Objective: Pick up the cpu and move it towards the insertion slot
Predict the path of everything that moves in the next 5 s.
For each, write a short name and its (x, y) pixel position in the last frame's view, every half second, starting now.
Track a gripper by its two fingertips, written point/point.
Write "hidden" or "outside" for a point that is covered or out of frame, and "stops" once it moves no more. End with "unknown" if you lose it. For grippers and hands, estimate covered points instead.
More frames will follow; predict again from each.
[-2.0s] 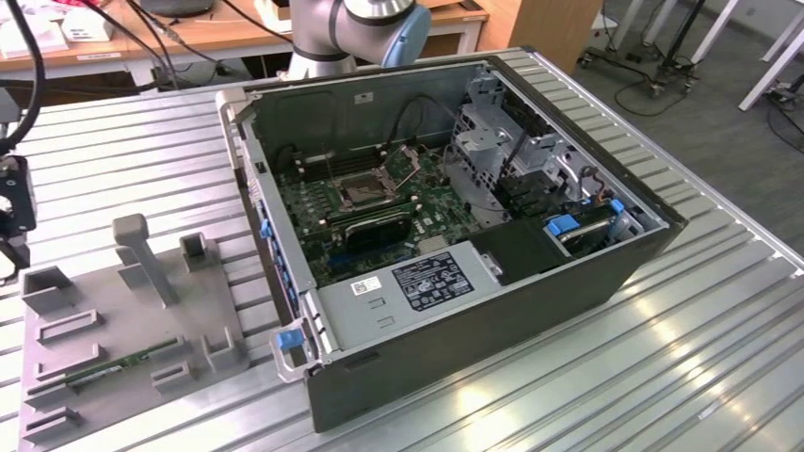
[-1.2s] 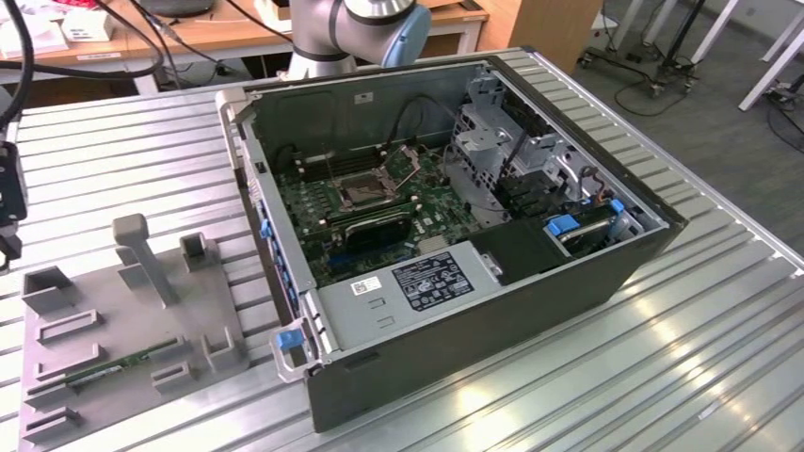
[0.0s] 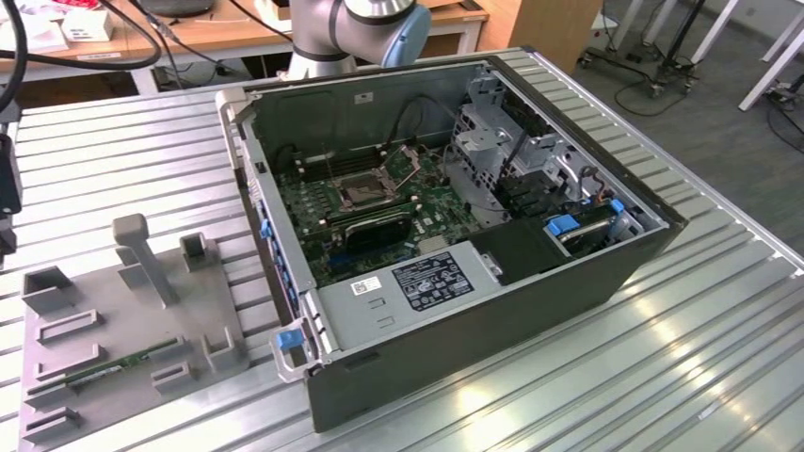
gripper: (100, 312)/(42, 329) (99, 311)/(41, 328) (98, 309)/(39, 326) (95, 306)/(36, 323) (92, 301)/(32, 318) (88, 296)/(27, 314) (86, 294)/(24, 311) (86, 293)/(24, 310) (89, 293)/(27, 310) (93, 291)/(32, 309) (99, 290)/(38, 307)

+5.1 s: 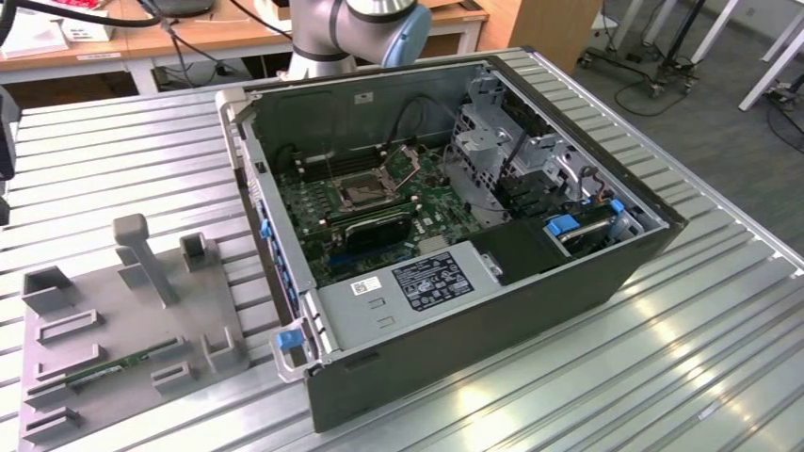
square silver CPU: hidden hidden (0, 221) (0, 218) (8, 216) (19, 213) (31, 211) (39, 209) (47, 208) (52, 207) (53, 207)
gripper: (100, 290)/(40, 306) (108, 287)/(48, 304) (117, 285)/(58, 302) (127, 283)/(69, 299) (137, 280)/(80, 296) (148, 277)/(92, 293) (158, 274)/(103, 290) (168, 272)/(113, 287) (173, 270)/(119, 285) stops

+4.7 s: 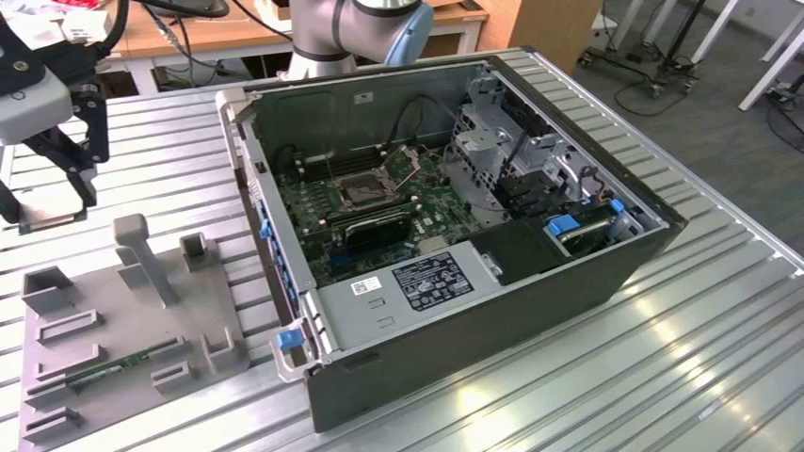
square silver CPU: (52, 207) (55, 206) (64, 204) (77, 201) (89, 198) (103, 196) (113, 194) (121, 192) stops
gripper: (173, 270)/(119, 285) (176, 269)/(123, 284) (184, 267)/(131, 282) (195, 265)/(143, 279) (206, 262)/(155, 276) (215, 259)/(165, 273) (222, 257)/(173, 271) (227, 256)/(178, 270) stops

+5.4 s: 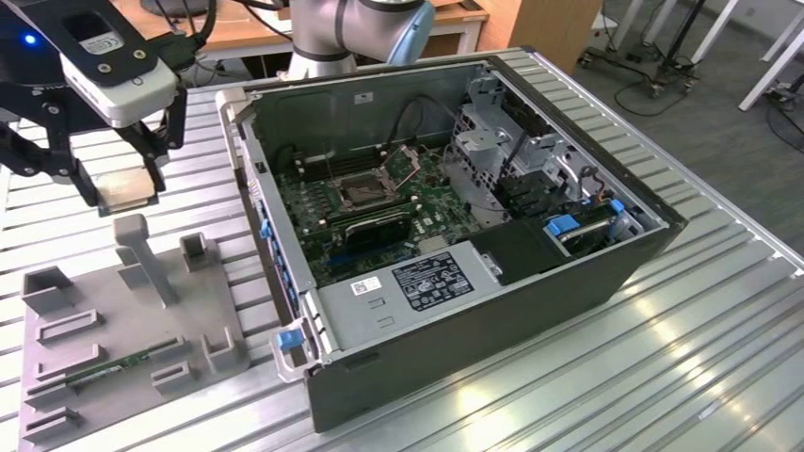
square silver CPU: (126, 191) (135, 188) (145, 186) (155, 184) (165, 182) (177, 180) (189, 178) (201, 175) (212, 173) (224, 170) (236, 168)
gripper: (232, 255)/(183, 268) (238, 253)/(190, 267) (246, 251)/(199, 264) (254, 249)/(208, 262) (263, 247)/(216, 259) (272, 244)/(226, 257) (282, 241)/(237, 254) (293, 239)/(249, 251) (303, 236)/(260, 248) (313, 233)/(271, 245) (322, 231)/(280, 242)

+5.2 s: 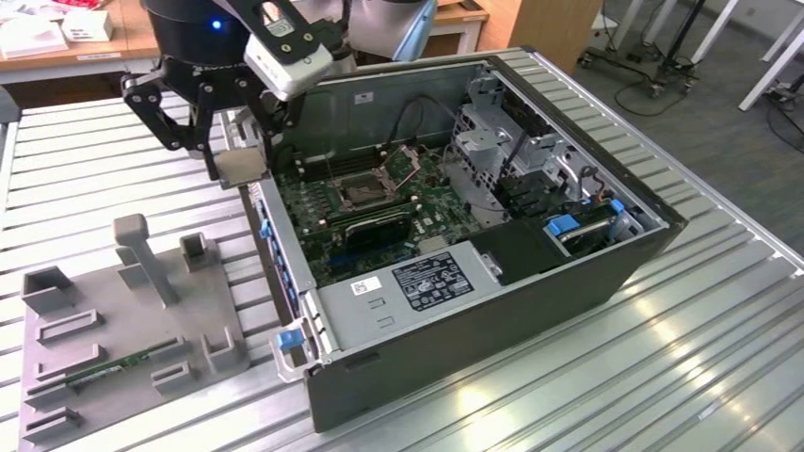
square silver CPU: (241, 167) (251, 164) (260, 162) (268, 161) (276, 159) (284, 157) (293, 156) (302, 153) (310, 152) (319, 151) (327, 149)
gripper: (325, 230)/(284, 241) (333, 228)/(293, 239) (340, 226)/(300, 237) (347, 224)/(308, 235) (354, 222)/(315, 233) (361, 220)/(322, 231) (368, 219)/(330, 229) (375, 217)/(337, 227) (381, 215)/(345, 225) (388, 213)/(352, 223) (395, 211)/(359, 221)

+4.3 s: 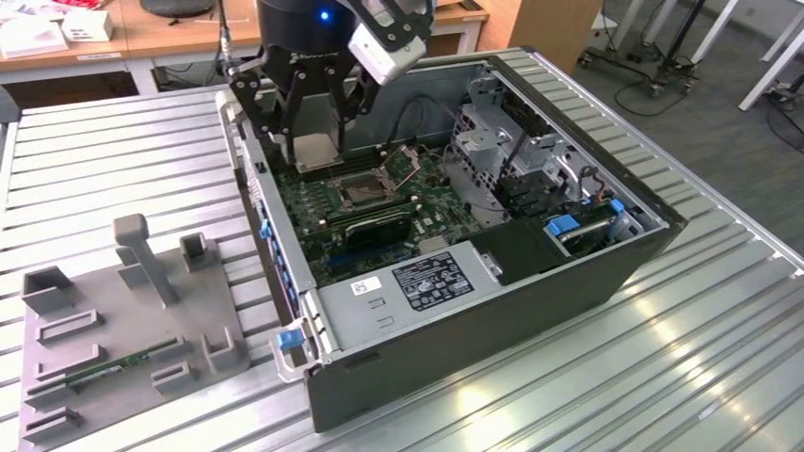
square silver CPU: (315, 152) (323, 150) (332, 148) (340, 147) (350, 145) (360, 143) (369, 141) (379, 139) (383, 138) stops
gripper: (385, 214)/(349, 224) (392, 212)/(356, 222) (399, 210)/(363, 220) (406, 208)/(371, 218) (413, 206)/(379, 216) (421, 204)/(387, 214) (429, 202)/(396, 211) (437, 200)/(404, 209) (443, 199)/(411, 208) stops

